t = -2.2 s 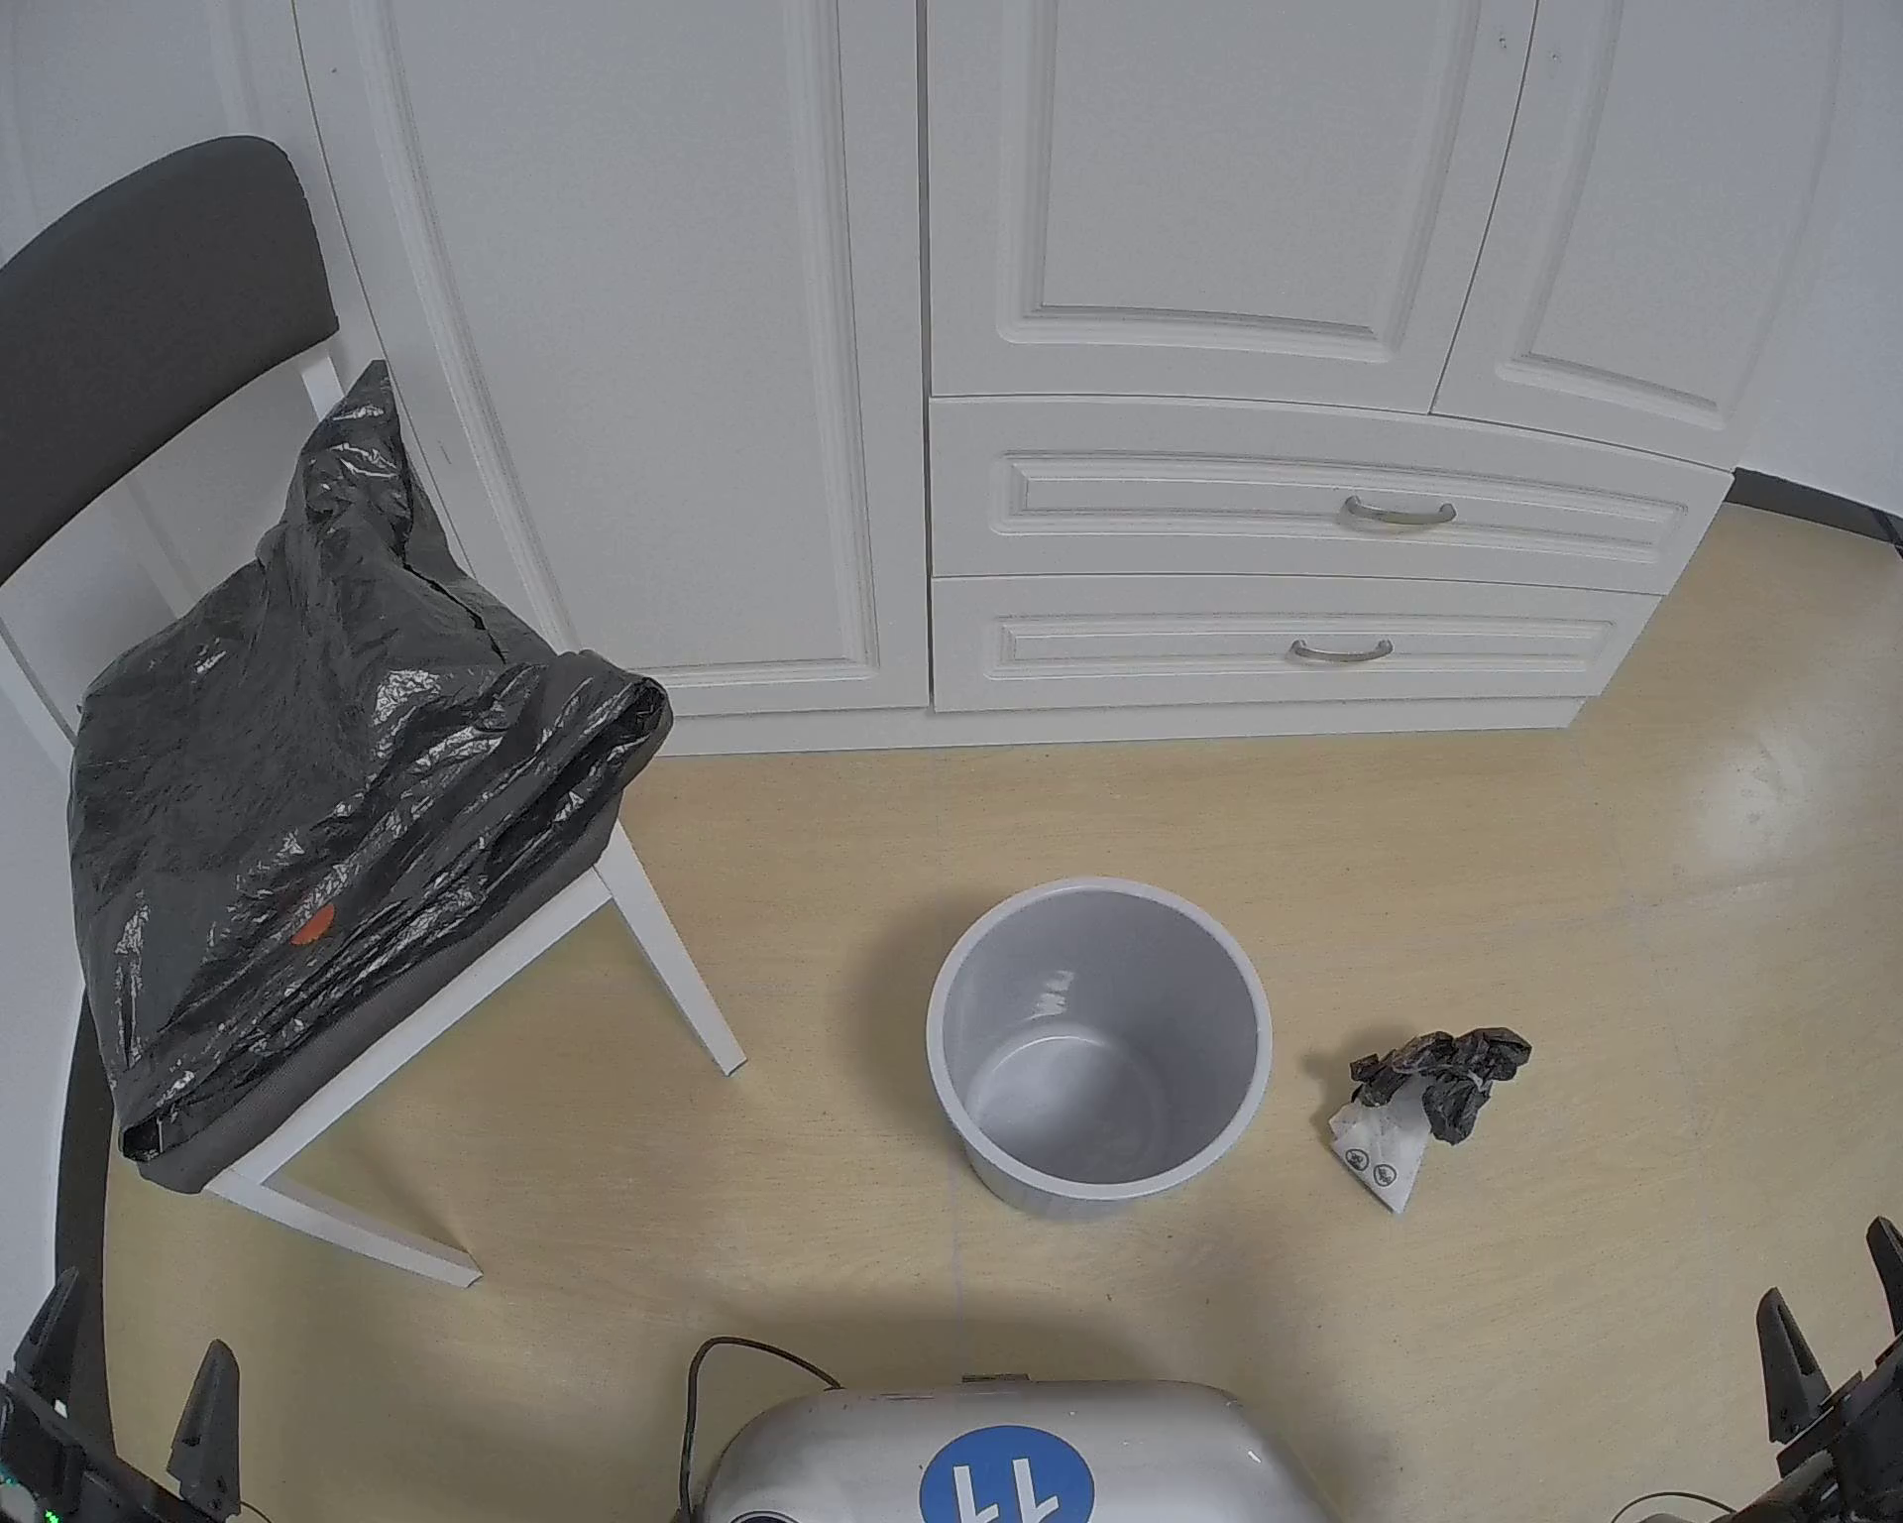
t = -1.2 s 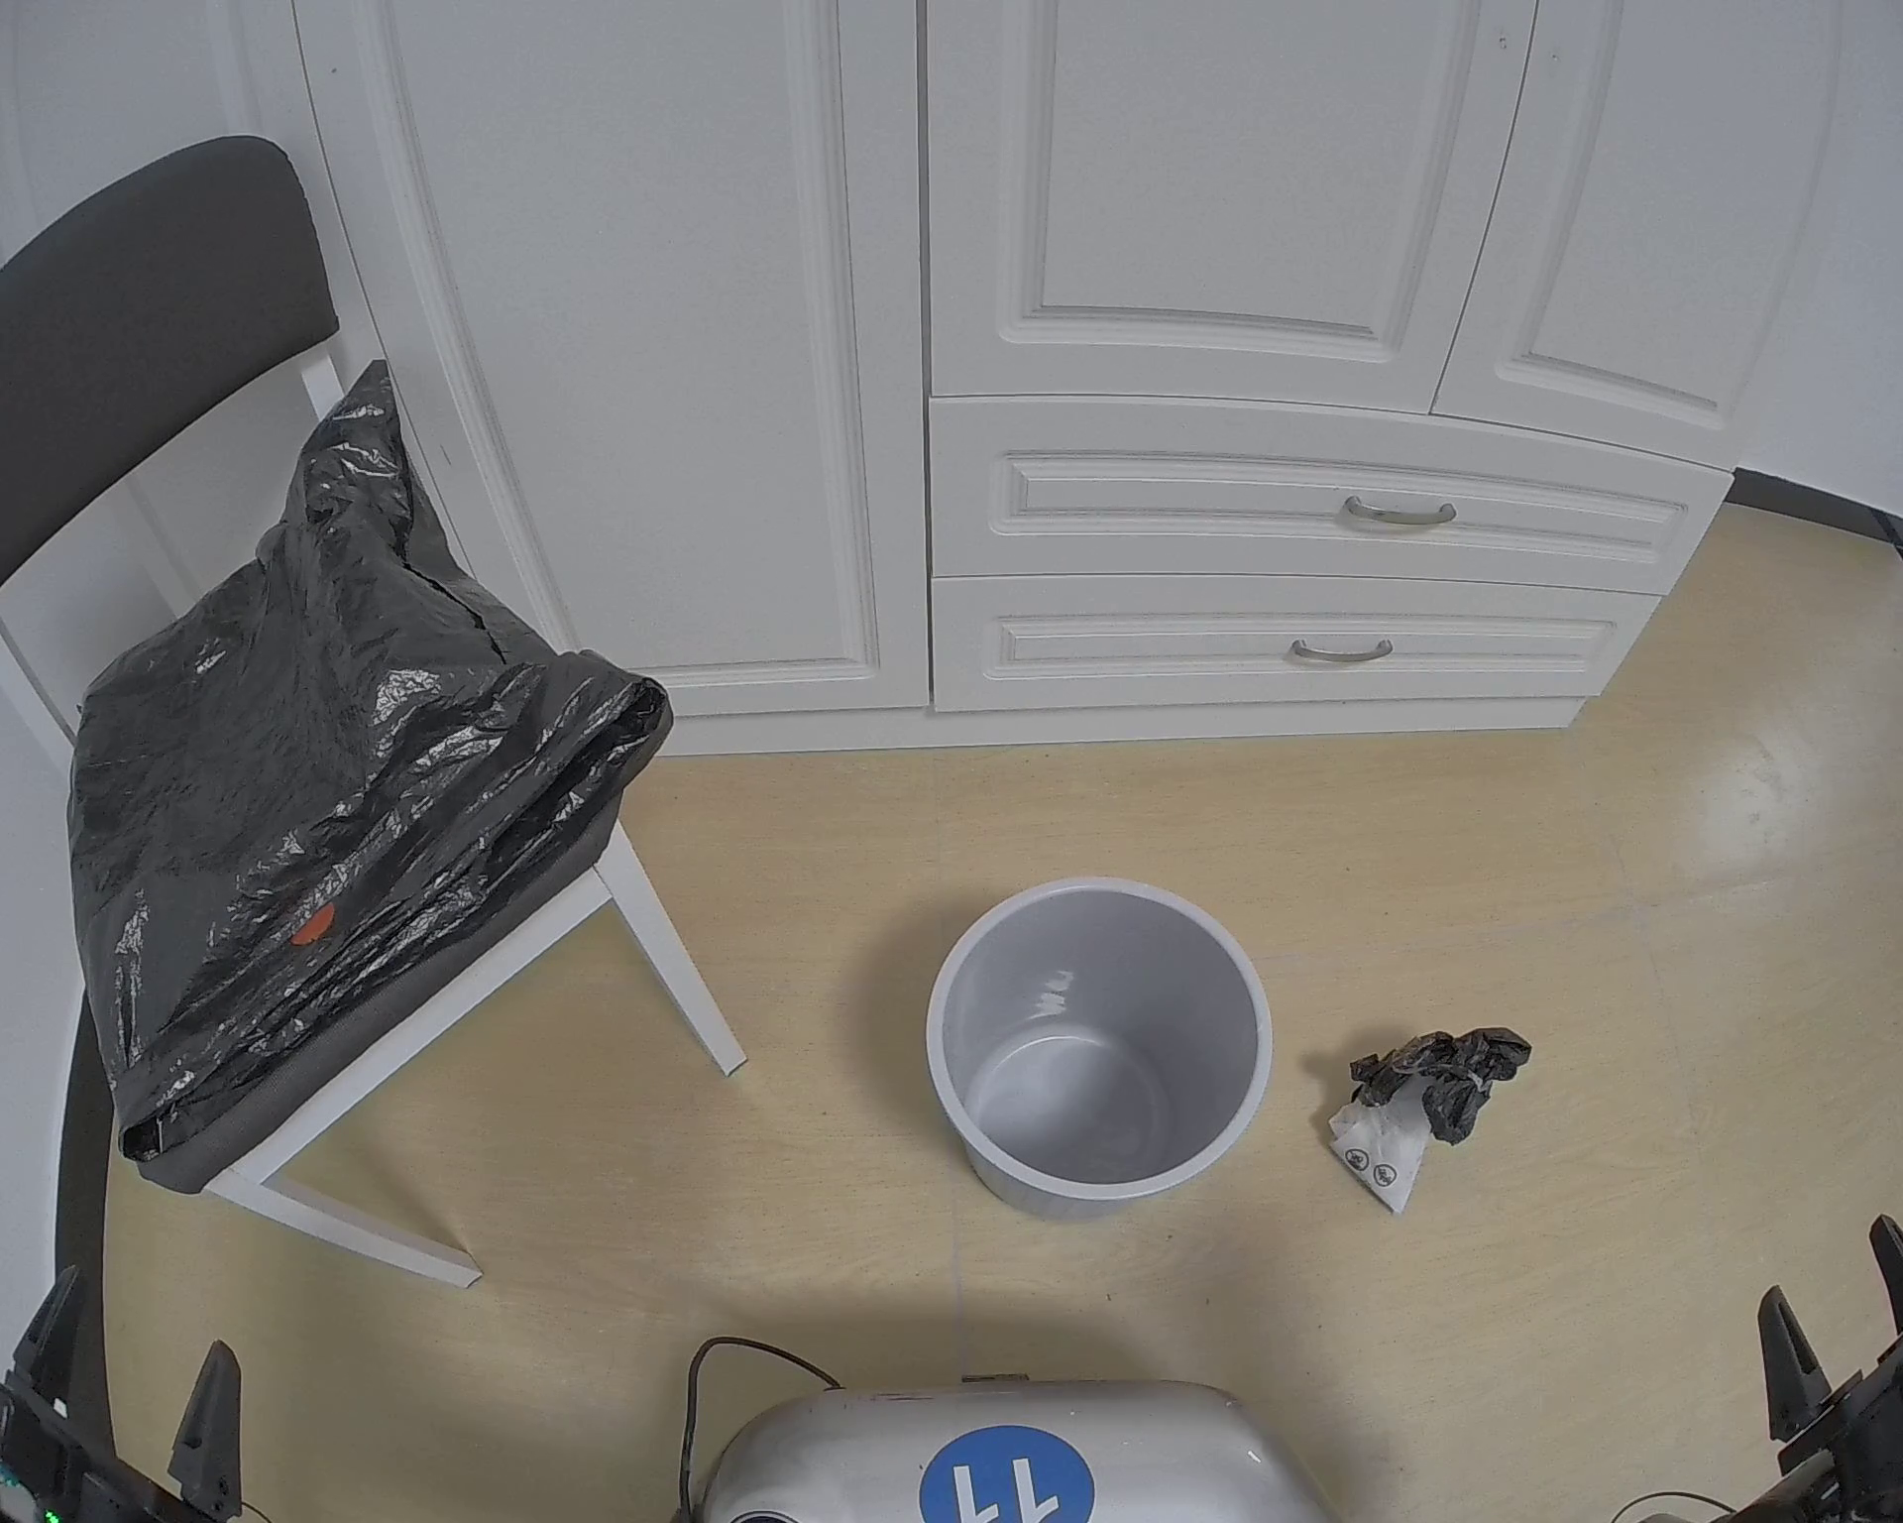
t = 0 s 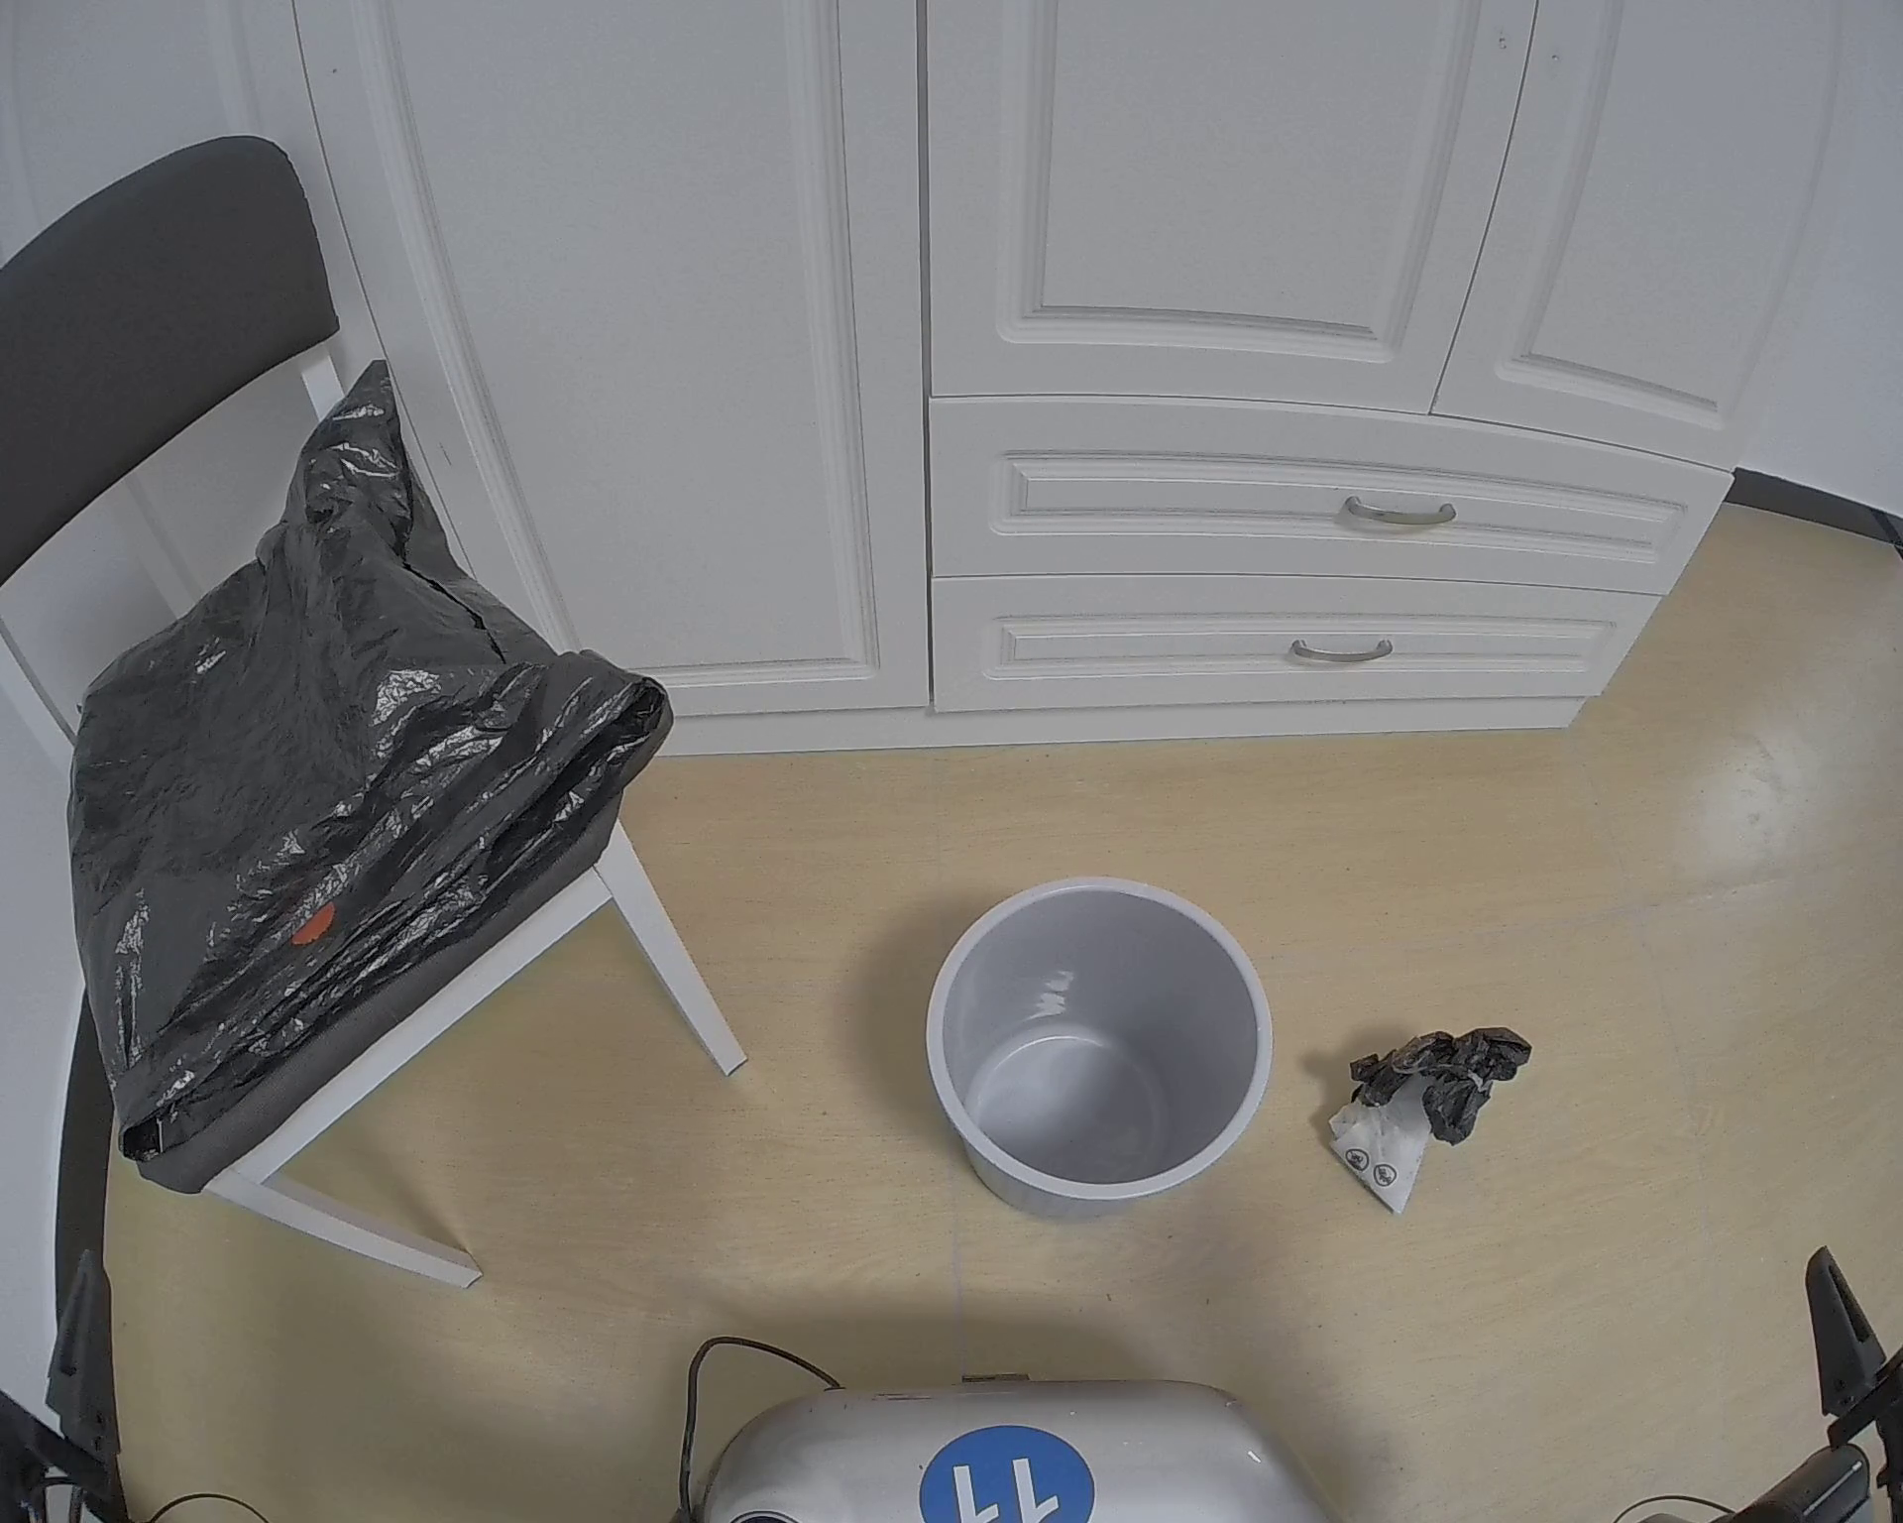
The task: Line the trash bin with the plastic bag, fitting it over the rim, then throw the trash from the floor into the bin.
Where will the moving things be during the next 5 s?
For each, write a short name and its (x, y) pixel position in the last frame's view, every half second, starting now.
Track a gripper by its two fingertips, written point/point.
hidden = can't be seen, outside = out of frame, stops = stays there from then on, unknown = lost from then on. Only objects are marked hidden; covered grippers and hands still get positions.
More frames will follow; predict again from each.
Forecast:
black plastic bag: (333, 779) (333, 779) (333, 779) (333, 779) (333, 779) (333, 775) (332, 764) (330, 754) (336, 745) (360, 736) (437, 730)
robot's left gripper: outside/(89, 1259) outside/(141, 1161) (37, 1140)/(170, 1207) (23, 1142)/(146, 1205) (42, 1099)/(158, 1142) (29, 1052)/(137, 1071) (40, 1051)/(136, 1053) (27, 1017)/(118, 1005) (87, 1017)/(97, 1015) (115, 889)/(119, 887) (233, 688)/(238, 686)
robot's right gripper: (1818, 1257)/outside (1788, 1103)/(1887, 1040) (1737, 1064)/(1842, 1017) (1706, 1049)/(1807, 1018) (1707, 1042)/(1806, 1009) (1719, 1043)/(1817, 1009) (1738, 1036)/(1830, 1007) (1750, 1034)/(1838, 1004) (1758, 990)/(1844, 960) (1724, 778)/(1823, 783) (1463, 754)/(1607, 748)

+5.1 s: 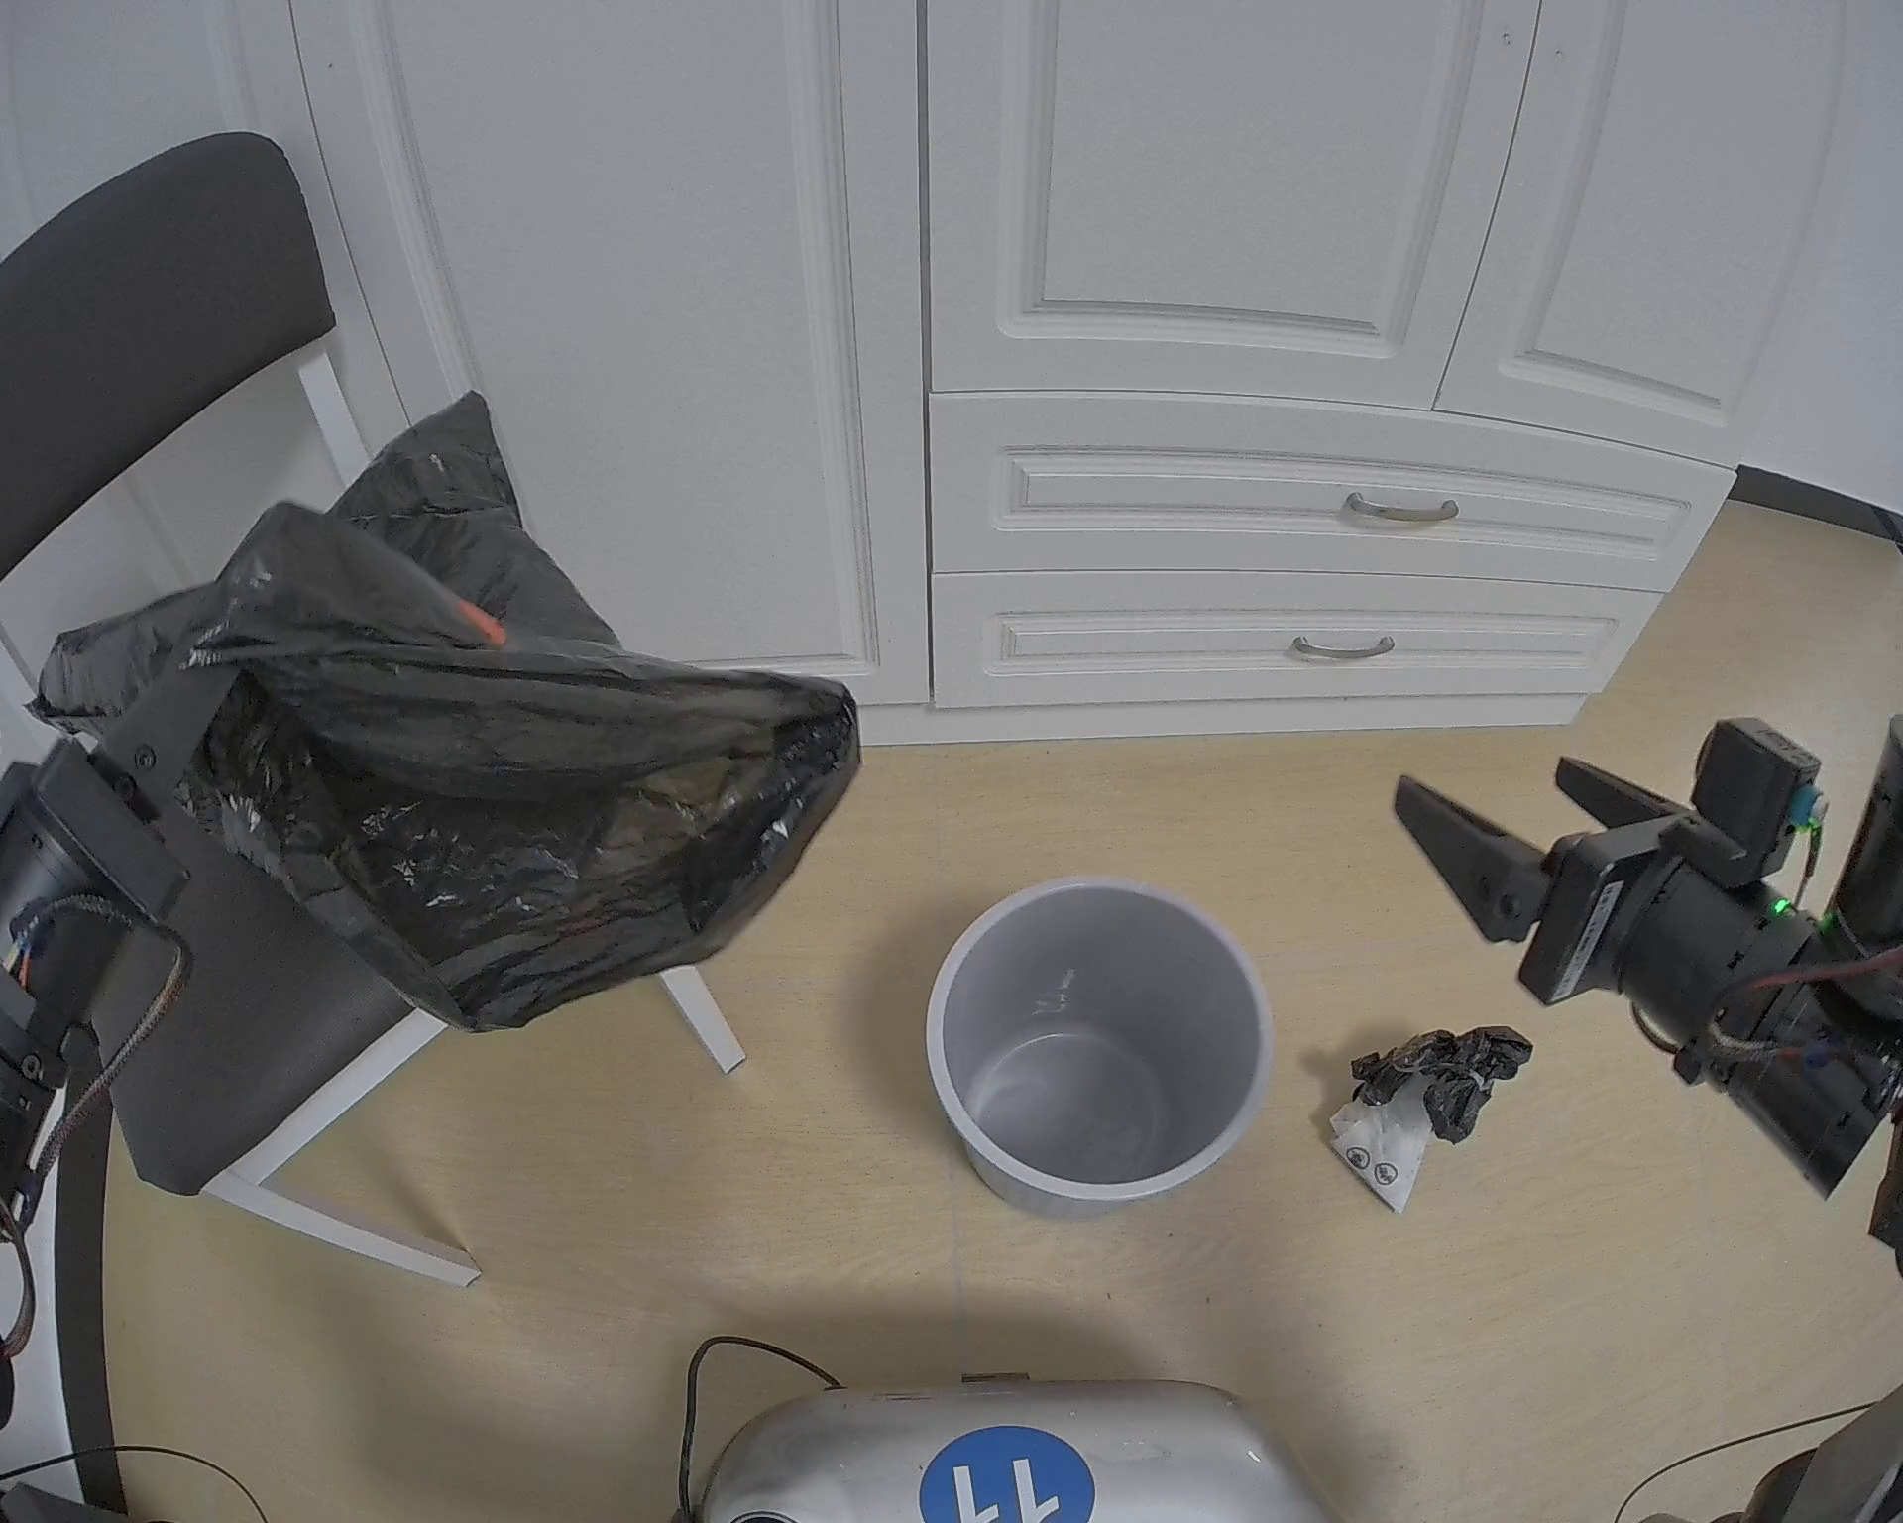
black plastic bag: (452, 729) (527, 734) (532, 741) (526, 728) (522, 707) (517, 687) (547, 678) (815, 681) (1079, 802) (1300, 924) (1321, 1023)
robot's left gripper: (246, 615)/(250, 612) (193, 295)/(193, 284) (212, 259)/(212, 247) (209, 242)/(209, 230) (186, 200)/(186, 187) (161, 170)/(161, 157) (171, 175)/(171, 162) (348, 517)/(351, 512) (767, 838)/(778, 841) (991, 981)/(1002, 981) (1048, 1086)/(1058, 1086)
robot's right gripper: (1405, 790)/(1558, 771) (1167, 1059)/(1347, 961) (1012, 1312)/(1199, 1148) (843, 1292)/(1050, 1185) (808, 1061)/(1023, 1050) (816, 1003)/(1033, 1007) (942, 968)/(954, 968) (1260, 658)/(1271, 660) (1585, 658)/(1593, 658) (1664, 899)/(1671, 892) (1660, 978)/(1667, 970)

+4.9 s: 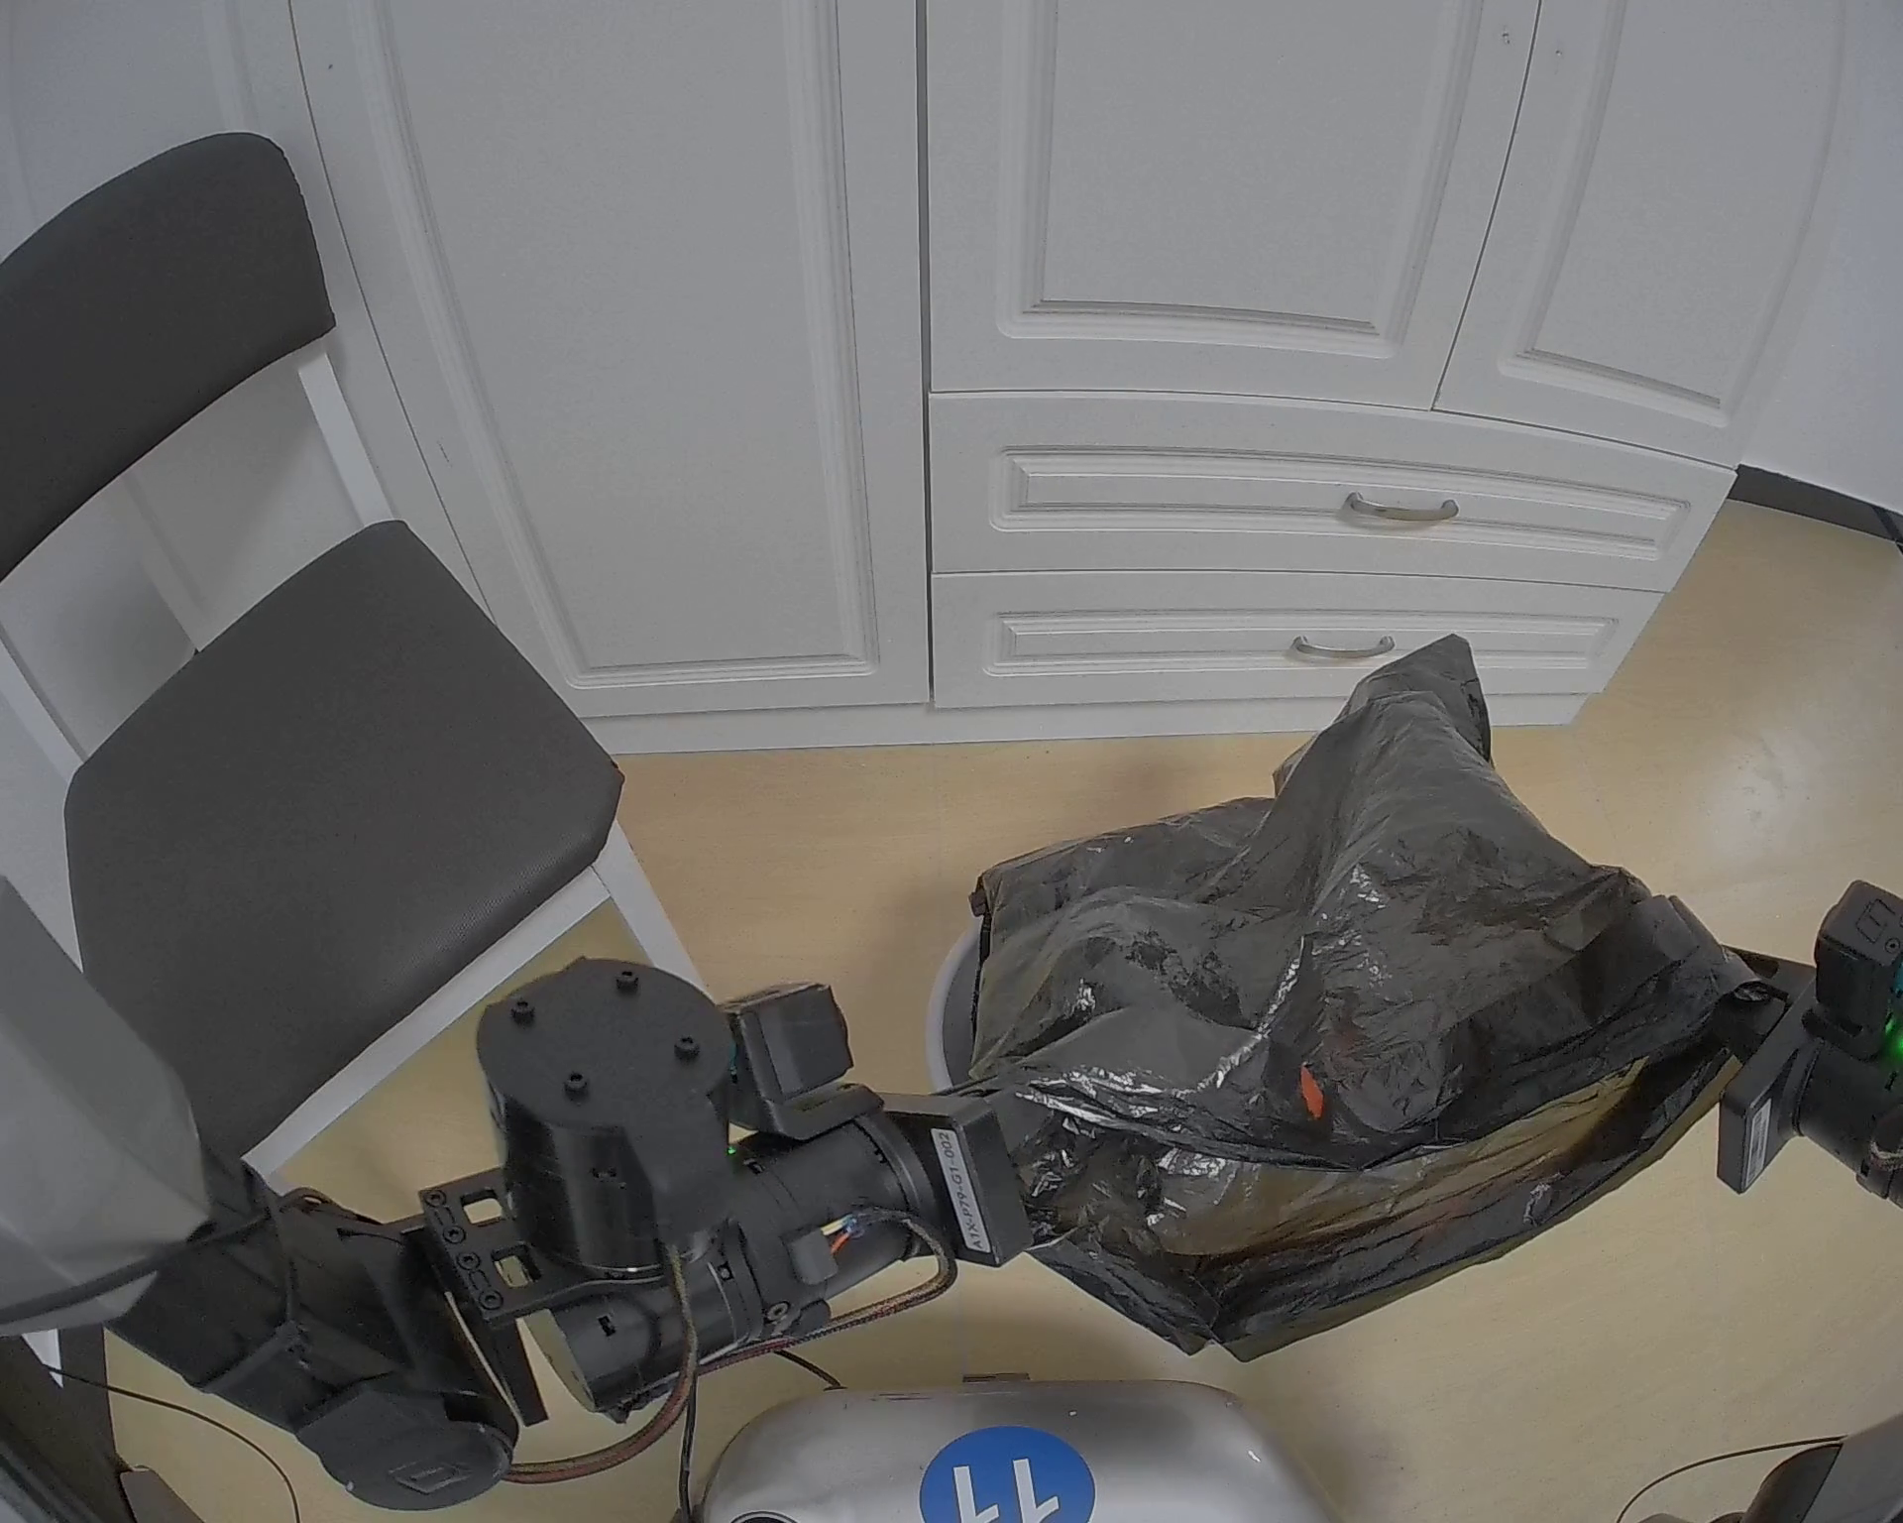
black plastic bag: (1338, 1026) (1254, 1009) (1170, 991) (1122, 984) (1094, 982) (1083, 983) (1079, 981) (1075, 973) (1073, 968) (1086, 965) (1112, 960)
robot's left gripper: (1046, 1080)/(1057, 1080) (1069, 1063)/(1078, 1062) (1162, 1009)/(1171, 1008) (1153, 1113)/(1162, 1114) (1118, 1134)/(1165, 1139) (1065, 1135)/(1220, 1149) (1091, 1132)/(1243, 1146) (1094, 1069)/(1248, 1066) (1139, 1065)/(1189, 1063) (1153, 1072)/(1162, 1072) (1177, 1021)/(1187, 1021)
robot's right gripper: (1678, 967)/(1685, 959) (1533, 980)/(1540, 972) (1296, 969)/(1304, 961) (1189, 977)/(1197, 973) (1155, 953)/(1164, 952) (1154, 936)/(1163, 935) (1116, 943)/(1124, 942) (1074, 982)/(1083, 981) (1077, 969)/(1086, 968) (1072, 939)/(1198, 928) (1274, 859)/(1434, 811)

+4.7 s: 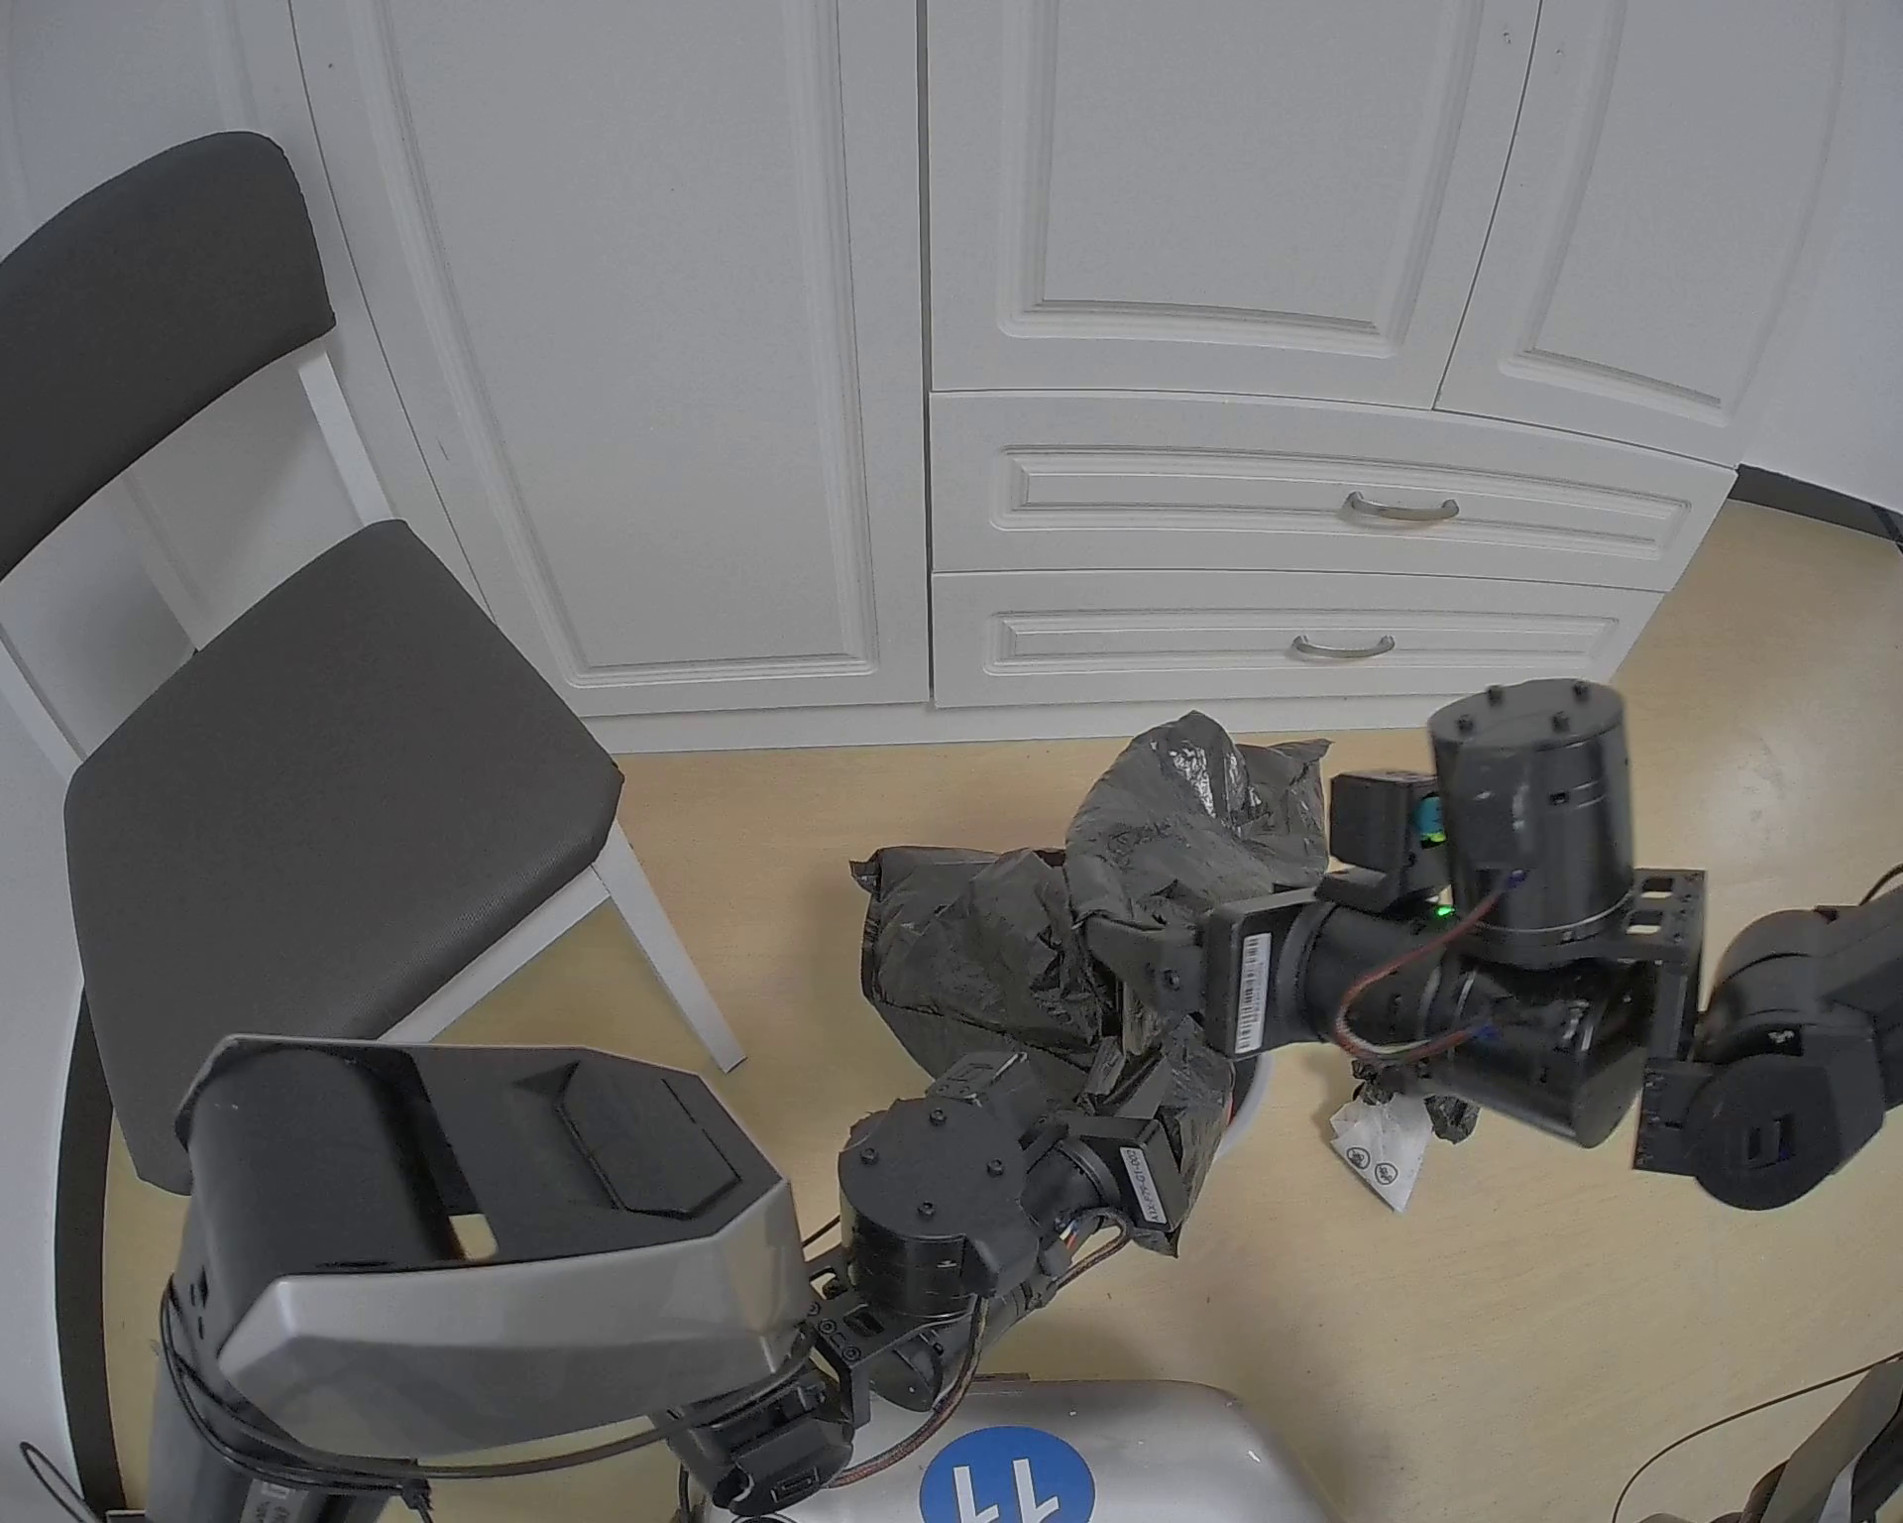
black plastic bag: (1094, 964) (1124, 958) (1160, 1050) (1186, 1020) (1213, 991) (1247, 955) (1314, 895) (1363, 856) (1338, 899) (1312, 941) (1318, 972)
robot's left gripper: (1152, 1064)/(1161, 1064) (1228, 1028)/(1239, 1029) (1276, 1066)/(1288, 1067) (1315, 1025)/(1326, 1025) (1376, 915)/(1387, 914) (1301, 950)/(1310, 947) (1429, 847)/(1437, 846) (1446, 830)/(1455, 828) (1208, 977)/(1215, 972) (1275, 946)/(1282, 942) (1456, 956)/(1465, 952)
robot's right gripper: (1101, 928)/(1277, 895) (1389, 826)/(1532, 781) (1428, 757)/(1559, 730) (1509, 746)/(1633, 714) (1556, 770)/(1670, 734) (1536, 791)/(1650, 754) (1548, 787)/(1659, 755) (1566, 770)/(1675, 742) (1556, 783)/(1665, 754) (1534, 789)/(1642, 762) (1542, 790)/(1649, 765)

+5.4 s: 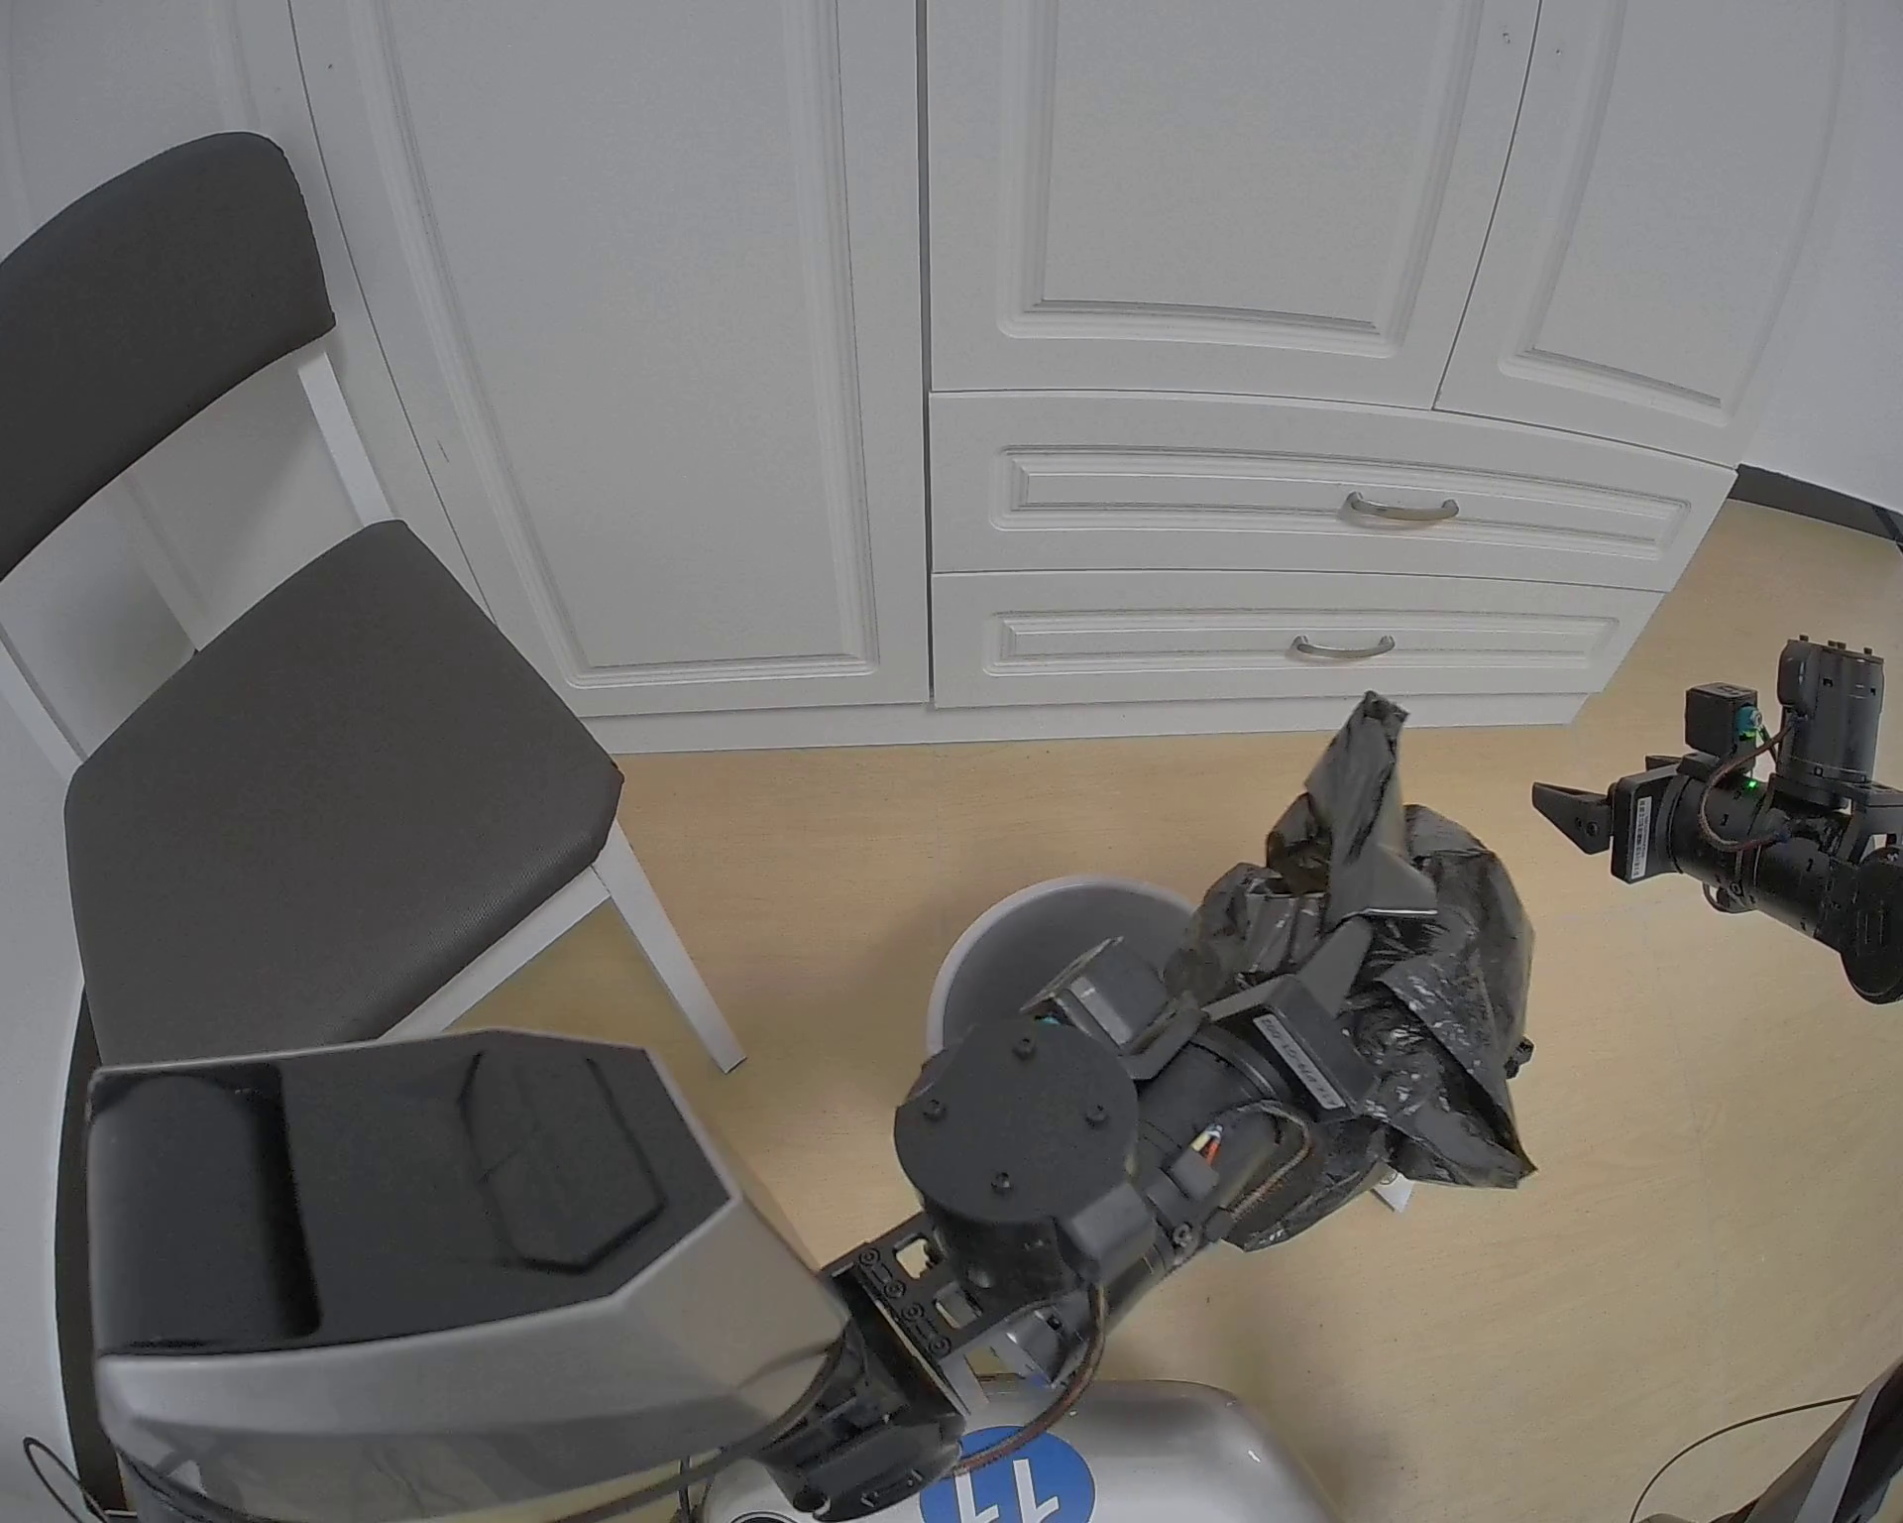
black plastic bag: (1338, 991) (1225, 1005) (1118, 967) (1072, 992) (1028, 1016) (998, 1037) (995, 1045) (1027, 1035) (1068, 1035) stops
robot's left gripper: (1348, 931)/(1356, 927) (1157, 964)/(1164, 961) (924, 937)/(931, 934) (856, 1033)/(863, 1031) (814, 1028)/(821, 1027) (804, 1023)/(811, 1022) (816, 1025)/(823, 1025) (879, 999)/(886, 999) (989, 999)/(997, 1000) (986, 1022)/(995, 1023) (958, 1029)/(967, 1030)
robot's right gripper: (1540, 794)/(1647, 768) (1533, 802)/(1640, 776) (1508, 823)/(1614, 797) (1400, 815)/(1506, 818) (1323, 862)/(1329, 862) (1122, 1017)/(1128, 1017) (1094, 1067)/(1099, 1068) (1180, 992)/(1186, 993) (1315, 846)/(1320, 848) (1194, 992)/(1199, 993) (1131, 1058)/(1137, 1058)

